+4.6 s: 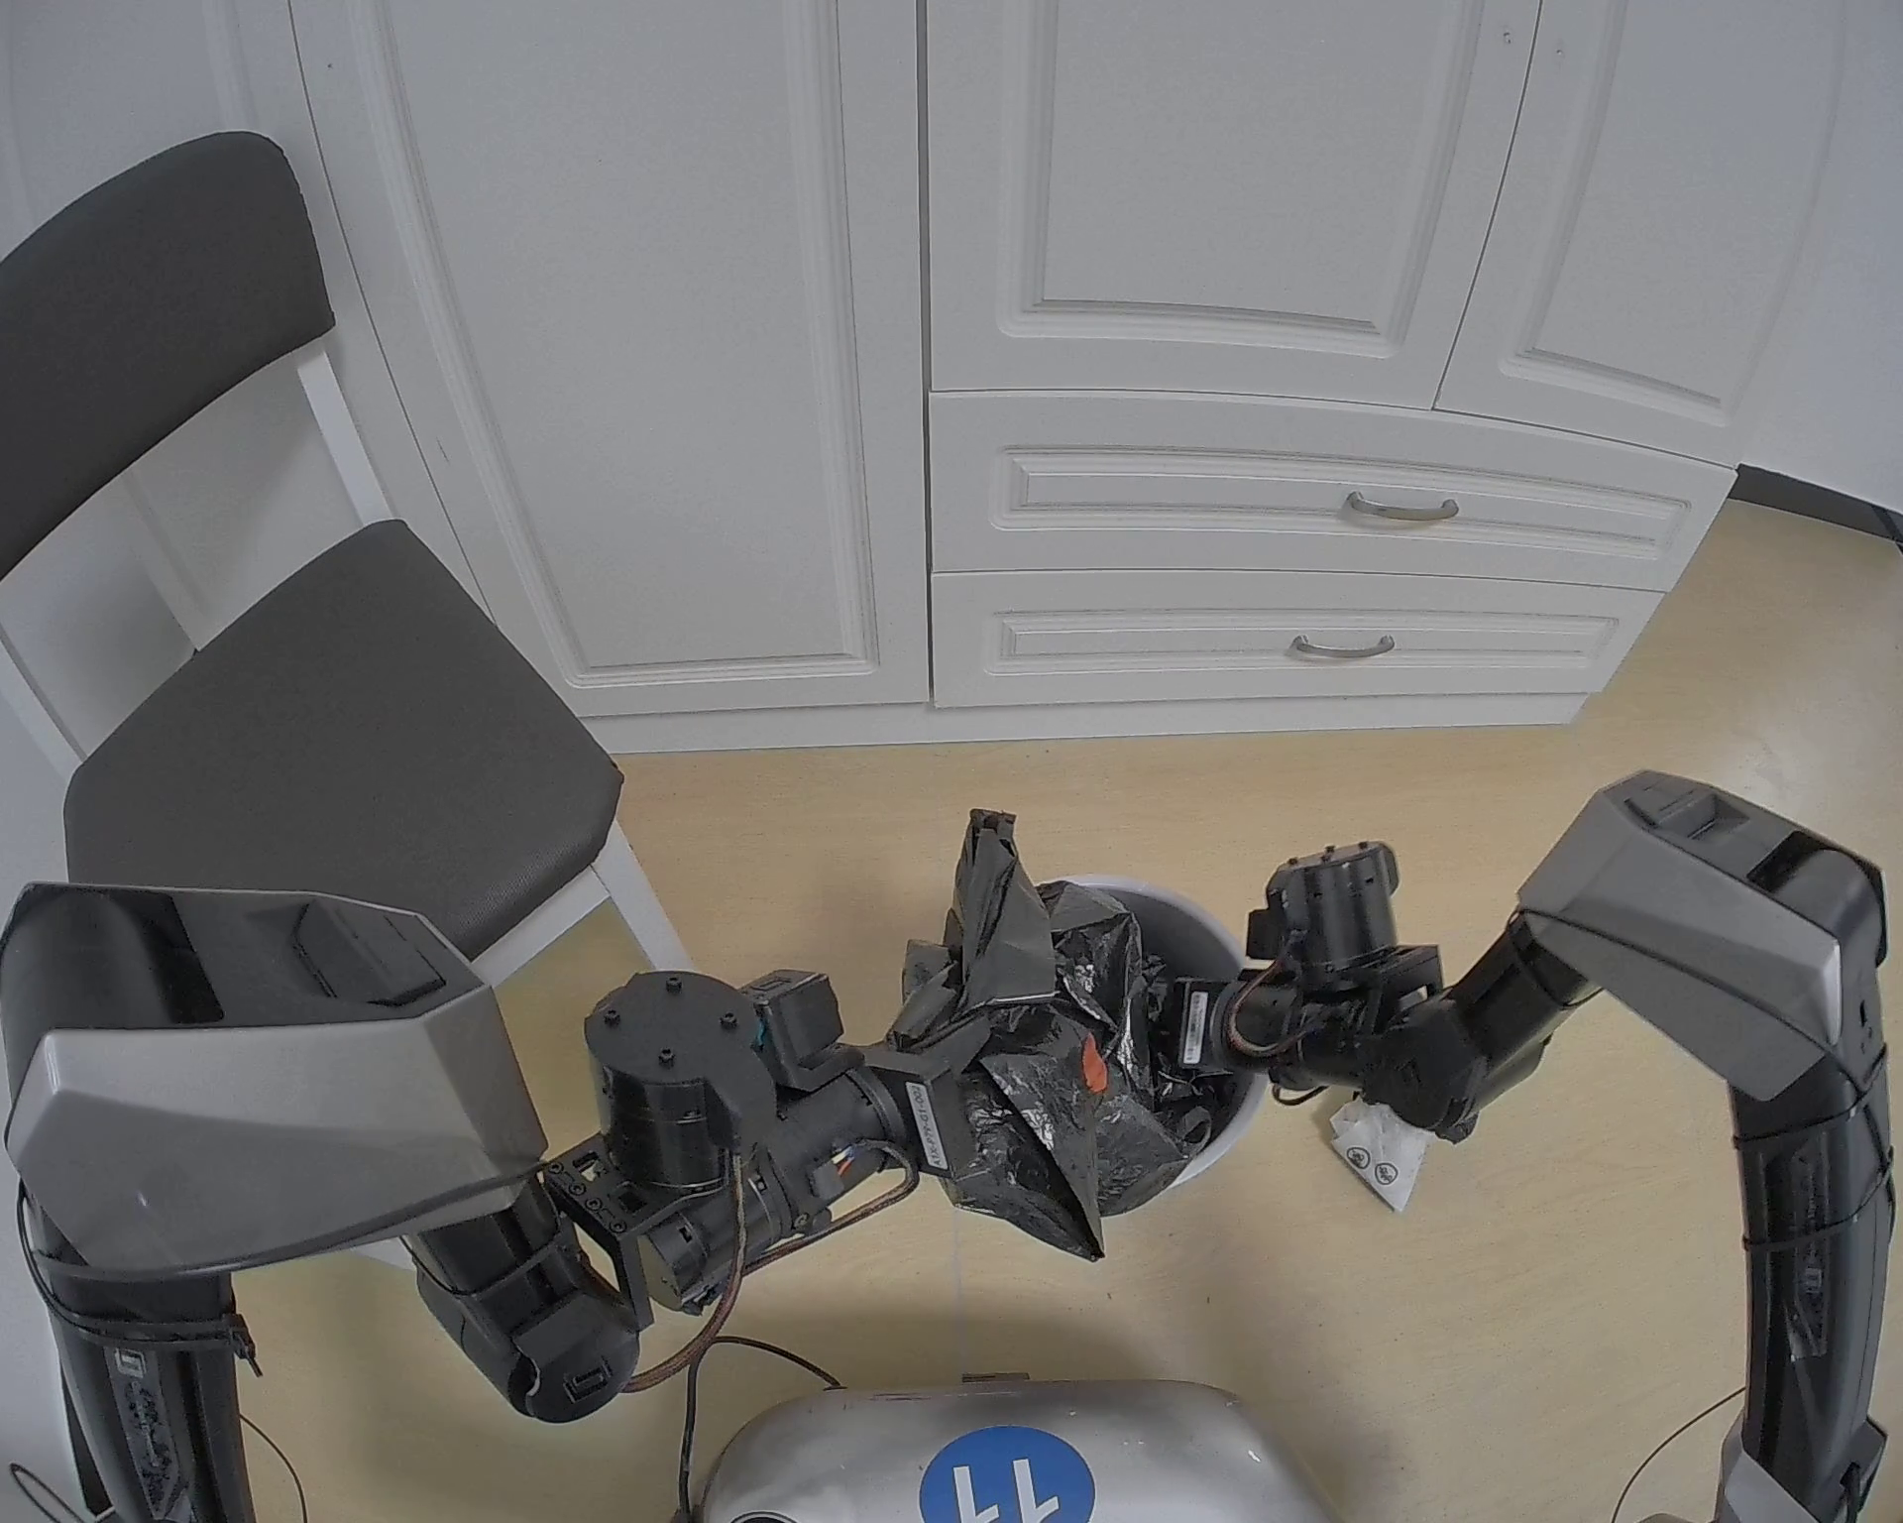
black plastic bag: (1059, 1044) (1067, 1029) (1083, 1011) (1105, 986) (1122, 981) (1115, 1007) (1114, 1021) (1117, 1020) (1122, 1017) stops
robot's left gripper: (974, 1023)/(982, 1024) (971, 1021)/(979, 1022) (1086, 981)/(1094, 982) (1087, 859)/(1095, 859) (1150, 887)/(1158, 887) (1162, 958)/(1170, 959) (1110, 1017)/(1174, 1025) (1004, 1008)/(1166, 1041) (946, 987)/(1116, 1024) (952, 1002)/(1120, 1048) (985, 1003)/(1145, 1050)
robot's right gripper: (1168, 1015)/(1174, 1015) (1149, 1040)/(1155, 1040) (1335, 855)/(1340, 855) (1387, 810)/(1392, 810) (1407, 795)/(1413, 795) (1416, 797)/(1421, 797) (1405, 851)/(1410, 850) (1307, 965)/(1313, 962) (1242, 993)/(1248, 990) (1213, 970)/(1326, 929) (1206, 977)/(1288, 963)

